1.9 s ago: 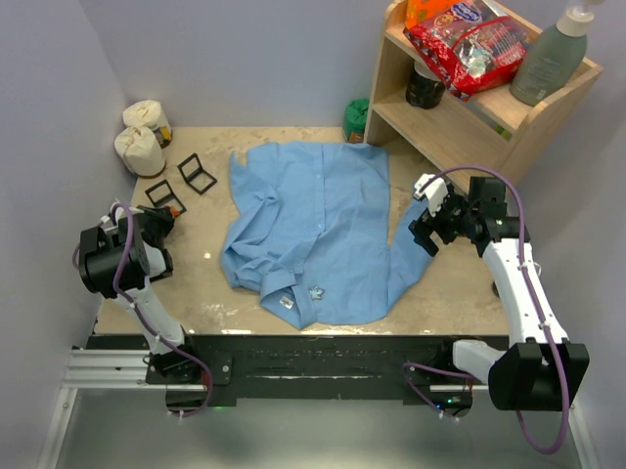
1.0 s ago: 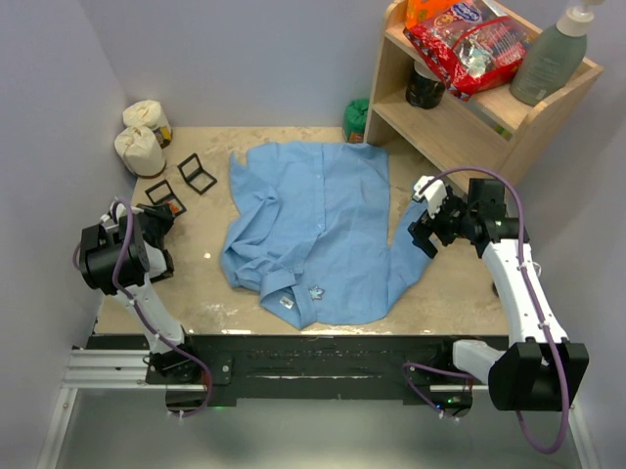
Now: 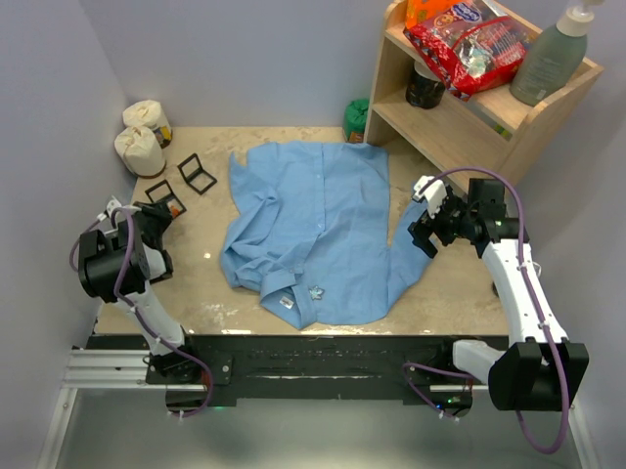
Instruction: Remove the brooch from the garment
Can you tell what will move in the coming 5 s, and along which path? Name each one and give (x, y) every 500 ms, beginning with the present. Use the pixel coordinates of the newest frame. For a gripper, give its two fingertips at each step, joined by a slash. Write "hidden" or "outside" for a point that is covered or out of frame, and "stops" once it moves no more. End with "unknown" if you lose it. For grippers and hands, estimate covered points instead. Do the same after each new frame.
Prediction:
robot's left gripper: (160, 203)/(162, 201) (156, 201)/(159, 198) (164, 207)/(176, 201) (161, 207)/(181, 204) (160, 213)/(181, 214) (168, 215)/(189, 218) (165, 212)/(189, 215) (169, 212)/(193, 215) (171, 216)/(194, 219) (171, 210)/(195, 213) (173, 201)/(201, 207)

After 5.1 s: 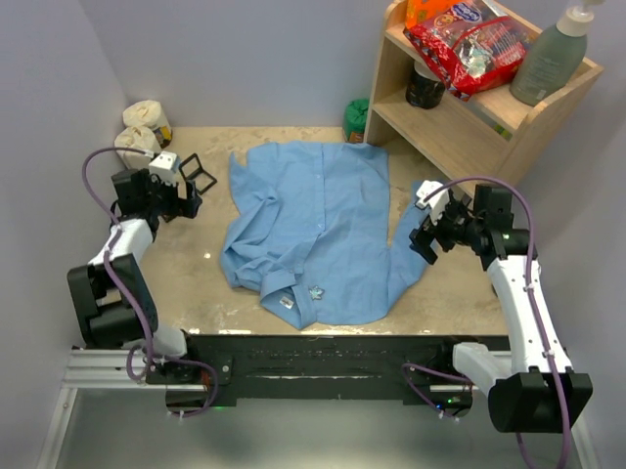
robot's left gripper: (171, 193)/(200, 200) (202, 176)/(227, 194) (229, 182)/(247, 204) (230, 175)/(246, 201) (234, 182)/(250, 206) stops
robot's right gripper: (411, 246)/(431, 216) (383, 251)/(396, 217) (351, 292)/(347, 257) (340, 299)/(332, 268) (336, 296)/(328, 268) (323, 312)/(312, 289) (315, 298)/(307, 277) (319, 301)/(311, 281) (320, 302)/(312, 283) (316, 299)/(310, 286) (317, 295)/(313, 285)

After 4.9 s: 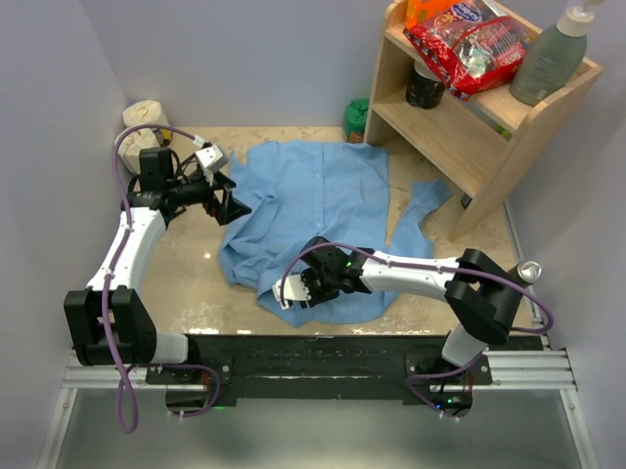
silver star-shaped brooch: hidden hidden hidden hidden hidden hidden (316, 286) (317, 275) (318, 277) (321, 271) (321, 270)
robot's left gripper: (235, 185)/(251, 208) (235, 184)/(251, 208) (235, 184)/(251, 209) (235, 185)/(251, 209) (234, 183)/(251, 208) (234, 186)/(250, 212) (243, 195)/(252, 229) (272, 216)/(272, 253) (305, 228)/(300, 264) (315, 240)/(309, 275) (322, 241)/(319, 275)
robot's right gripper: (316, 295)/(313, 285) (315, 302)/(311, 288) (316, 293)/(314, 279) (318, 301)/(315, 286) (316, 301)/(315, 288) (315, 300)/(314, 291) (318, 289)/(318, 282) (322, 278)/(321, 274) (322, 280)/(321, 277) (325, 272)/(323, 269) (324, 271)/(322, 269)

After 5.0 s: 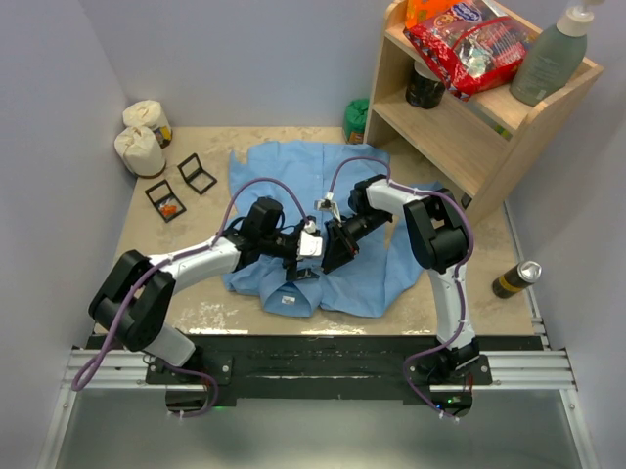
silver star-shaped brooch: (321, 270) (321, 270) (321, 269) (321, 268) hidden hidden hidden (320, 269) (321, 267) (321, 252) (321, 244)
robot's left gripper: (322, 241)/(319, 275) (324, 239)/(323, 273) (322, 244)/(321, 274) (322, 256)/(322, 268) (322, 260)/(322, 267) (322, 265)/(322, 265) (321, 265)/(321, 267) (316, 255)/(316, 267) (314, 250)/(313, 270) (309, 235)/(308, 258) (307, 236)/(307, 236)
robot's right gripper: (324, 271)/(322, 269) (324, 271)/(322, 269) (324, 271)/(322, 269) (324, 270)/(322, 267) (325, 269)/(323, 267) (326, 269)/(324, 267) (326, 269)/(324, 267) (324, 271)/(322, 268) (327, 273)/(325, 270) (325, 255)/(326, 250) (326, 251)/(326, 246)

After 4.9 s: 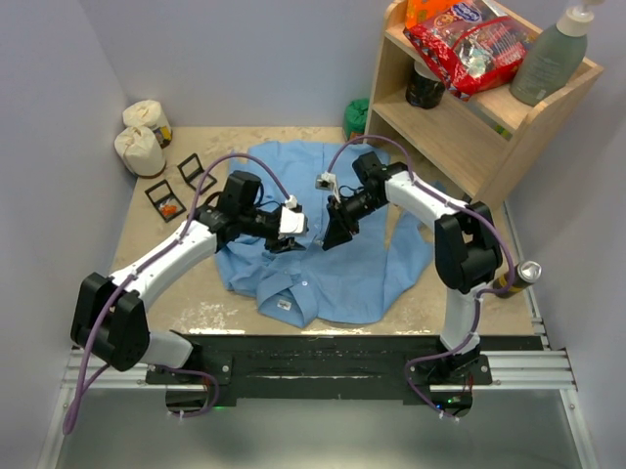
silver star-shaped brooch: (320, 243) (323, 245) (326, 247) (326, 250) (326, 251) (327, 253) (326, 256) (328, 257) (331, 246) stops
robot's left gripper: (308, 230)/(306, 247) (306, 234)/(306, 234) (314, 235)/(314, 236) (321, 241)/(319, 248) (322, 250)/(321, 253) (323, 249)/(323, 251) (321, 254)/(321, 255) (322, 256)/(322, 257) (326, 245)/(326, 246) stops
robot's right gripper: (324, 248)/(324, 243) (331, 251)/(331, 245) (331, 252)/(331, 247) (331, 255)/(330, 250) (331, 256)/(330, 251) (332, 257)/(331, 252) (334, 251)/(333, 241) (344, 248)/(343, 238) (339, 262)/(339, 253) (333, 251)/(334, 247) (334, 249)/(334, 248)

